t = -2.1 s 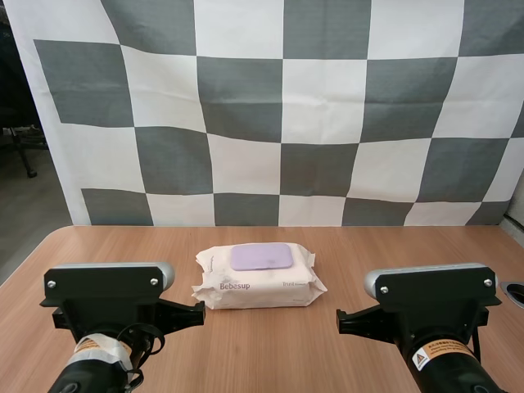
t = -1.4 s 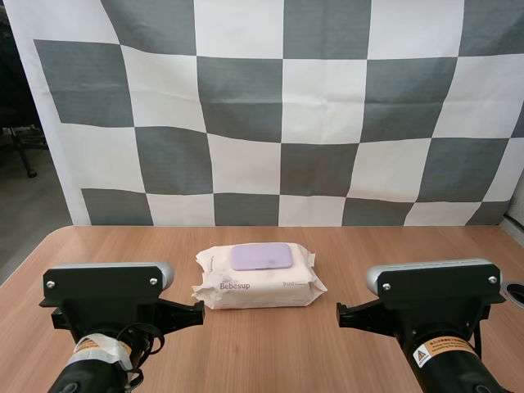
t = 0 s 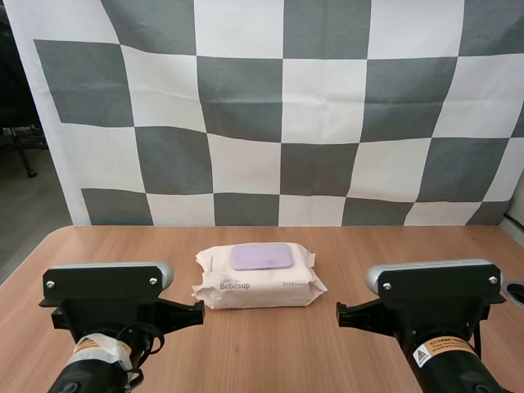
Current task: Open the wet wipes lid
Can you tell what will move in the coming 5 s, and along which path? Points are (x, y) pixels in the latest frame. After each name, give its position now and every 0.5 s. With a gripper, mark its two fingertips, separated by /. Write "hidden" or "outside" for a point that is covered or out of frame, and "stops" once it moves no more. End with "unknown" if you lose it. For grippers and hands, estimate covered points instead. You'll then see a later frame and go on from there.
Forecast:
robot's left gripper: (153, 278)/(153, 278) (146, 245)/(146, 245) (143, 234)/(143, 234) (122, 173)/(122, 173) outside outside (119, 65)/(119, 65) (128, 262)/(128, 262) (170, 269)/(170, 269) (226, 261)/(226, 261) (200, 288)/(200, 288)
robot's right gripper: (390, 272)/(390, 272) (375, 264)/(375, 264) (386, 247)/(386, 247) (441, 185)/(441, 185) outside outside (403, 73)/(403, 73) (368, 227)/(368, 227) (364, 224)/(364, 224) stops

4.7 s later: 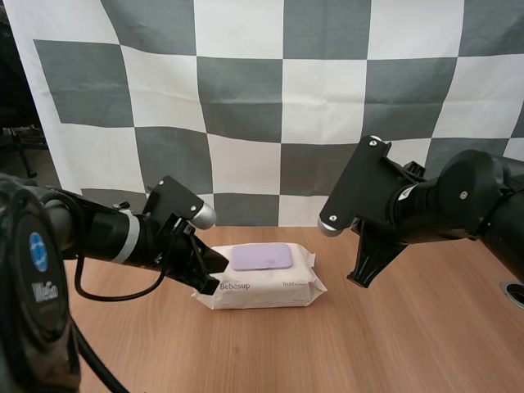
wet wipes pack with purple lid: (259, 276) (259, 276) (259, 276) (259, 276) (259, 276) (259, 276) (260, 278) (266, 283) (270, 290) stops
robot's left gripper: (224, 266)/(224, 266) (194, 281)/(196, 283) (197, 274)/(208, 286) (194, 266)/(218, 290) (201, 269)/(224, 292) (212, 274)/(234, 294) (219, 282)/(222, 285) (240, 301)/(241, 301) (245, 306)/(245, 307) (245, 313)/(245, 314) (245, 313)/(245, 314)
robot's right gripper: (361, 228)/(361, 228) (361, 228)/(361, 228) (361, 228)/(361, 228) (360, 229)/(360, 229) (359, 229)/(359, 229) (359, 231)/(359, 231) (359, 231)/(359, 231) (325, 260)/(325, 260) (305, 268)/(305, 268) (289, 280)/(291, 267) (284, 284)/(289, 267)

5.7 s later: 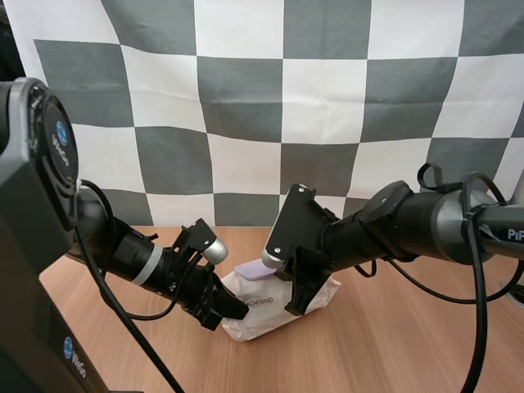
robot's left gripper: (245, 313)/(245, 313) (245, 313)/(245, 314) (245, 313)/(245, 313) (244, 316)/(244, 317) (243, 318)/(243, 318) (243, 318)/(243, 318) (243, 318)/(243, 318) (243, 319)/(243, 319) (242, 319)/(242, 319) (237, 298)/(240, 305) (191, 232)/(216, 253)
robot's right gripper: (282, 274)/(286, 262) (284, 267)/(284, 267) (281, 272)/(281, 272) (286, 283)/(288, 269) (283, 280)/(285, 266) (283, 274)/(283, 272) (278, 248)/(279, 247) (265, 246)/(265, 245) (263, 240)/(263, 240) (263, 232)/(266, 229) (298, 209)/(317, 190)

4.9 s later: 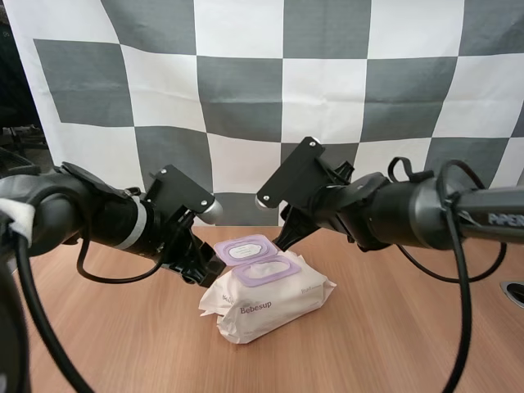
robot's left gripper: (201, 247)/(223, 270) (155, 161)/(164, 164) (170, 202)/(170, 202) (151, 246)/(152, 246) (153, 267)/(153, 267) (181, 260)/(181, 260) (179, 253)/(180, 253) (173, 255)/(173, 255) (164, 281)/(164, 281) stops
robot's right gripper: (289, 213)/(306, 193) (394, 176)/(396, 176) (472, 191)/(473, 191) (391, 247)/(391, 247) (368, 255)/(368, 255) (366, 268)/(366, 268) (367, 267)/(367, 267) (388, 264)/(388, 264) (397, 247)/(397, 247) (382, 247)/(382, 247) (383, 280)/(383, 280)

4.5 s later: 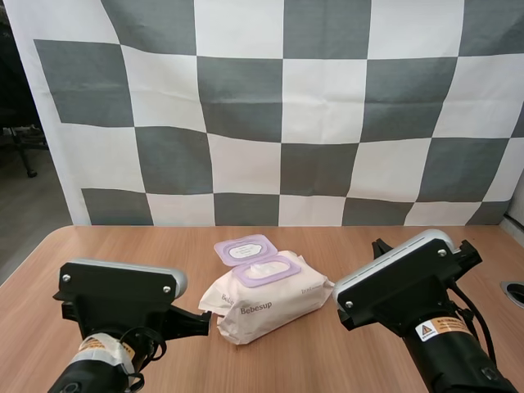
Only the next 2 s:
robot's right gripper: (382, 247)/(382, 247) (383, 280)/(383, 280) (371, 281)/(371, 281) stops

